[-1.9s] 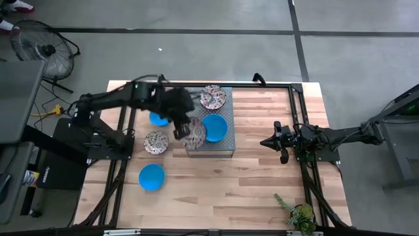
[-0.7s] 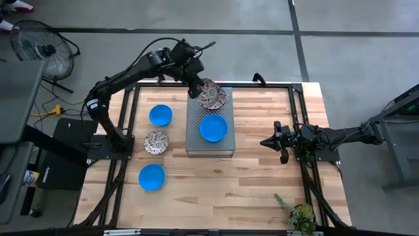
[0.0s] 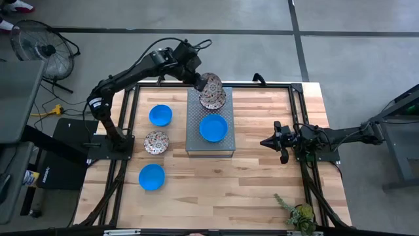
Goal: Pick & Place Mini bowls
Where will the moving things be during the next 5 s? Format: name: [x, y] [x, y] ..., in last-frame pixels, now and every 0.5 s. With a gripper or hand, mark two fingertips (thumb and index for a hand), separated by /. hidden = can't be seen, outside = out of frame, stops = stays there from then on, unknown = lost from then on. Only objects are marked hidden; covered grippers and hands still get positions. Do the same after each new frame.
floral patterned mini bowl: [209, 88] [211, 92] [209, 91] [209, 93] [211, 94] [213, 95] stops
human hand: outside [187, 235]/[190, 231] [186, 235]/[184, 231] [187, 235]/[186, 230] [190, 235]/[188, 231] [193, 235]/[191, 232] [194, 235]/[192, 232] [192, 235]/[191, 232] [189, 235]/[187, 232] [185, 235]/[182, 233] [182, 235]/[178, 234]
robot's left gripper: [203, 82]/[203, 82] [202, 88]/[202, 89] [202, 90]/[202, 90] [200, 91]/[200, 91] [200, 90]/[202, 91] [203, 93]/[205, 93] [205, 93]/[206, 93] [206, 92]/[209, 93] [204, 91]/[210, 94] [207, 87]/[212, 91] [201, 76]/[206, 82]

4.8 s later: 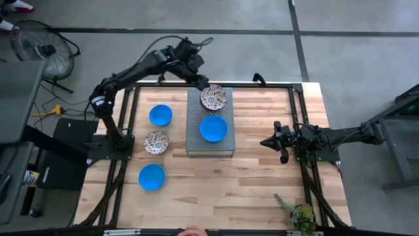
robot's left gripper: [205, 82]/[210, 86] [202, 73]/[204, 82] [208, 77]/[208, 88] [202, 87]/[202, 97] [204, 90]/[203, 100] [205, 91]/[204, 101] [204, 91]/[203, 101] [201, 87]/[201, 97] [174, 99]/[174, 109] [147, 117]/[149, 125] [144, 141]/[149, 148]

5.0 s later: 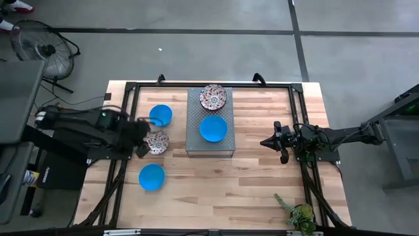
blue mini bowl: [151, 177] [151, 177] [151, 177] [152, 178] [156, 179] [164, 181] [165, 173] [177, 152] [193, 140] [208, 127] [210, 127]
robot's left gripper: [144, 141]/[149, 148] [146, 158]/[153, 164] [146, 163]/[153, 170] [148, 164]/[151, 168] [149, 166]/[152, 169] [157, 171]/[158, 171] [158, 162]/[158, 162] [170, 140]/[170, 140] [195, 119]/[195, 119] [204, 111]/[204, 111] [207, 113]/[207, 113]

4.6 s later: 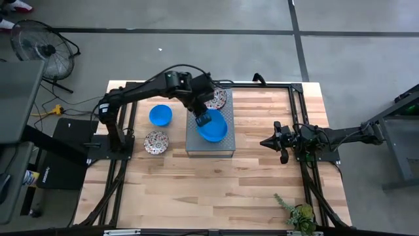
robot's left gripper: [205, 113]/[205, 113] [206, 113]/[206, 113] [203, 114]/[203, 114] [206, 118]/[206, 119] [202, 110]/[202, 111] [182, 108]/[186, 116] [157, 133]/[162, 142] [155, 144]/[154, 154] [155, 148]/[152, 157] [155, 146]/[153, 155] [155, 148]/[153, 153]

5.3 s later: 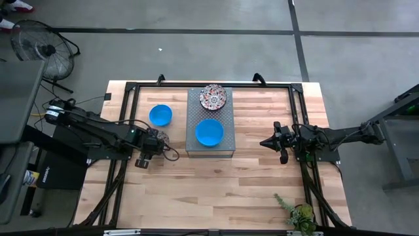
floral patterned mini bowl: [156, 142] [157, 140] [160, 135] [166, 129] [174, 121] [186, 105] [201, 90] [211, 88] [214, 90] [215, 93] [214, 95]
robot's left gripper: [155, 148]/[153, 153] [155, 149]/[155, 149] [156, 149]/[156, 149] [159, 140]/[159, 141] [169, 131]/[169, 131] [178, 115]/[178, 116] [195, 96]/[195, 96] [203, 97]/[203, 97] [205, 100]/[205, 100] stops

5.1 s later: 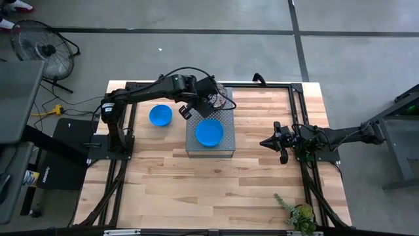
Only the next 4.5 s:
robot's left gripper: [206, 103]/[206, 103] [205, 103]/[205, 104] [206, 103]/[204, 104] [206, 102]/[205, 104] [208, 100]/[203, 105] [208, 98]/[203, 104] [208, 97]/[203, 103] [208, 95]/[203, 100] [206, 94]/[201, 100] [204, 91]/[201, 98]

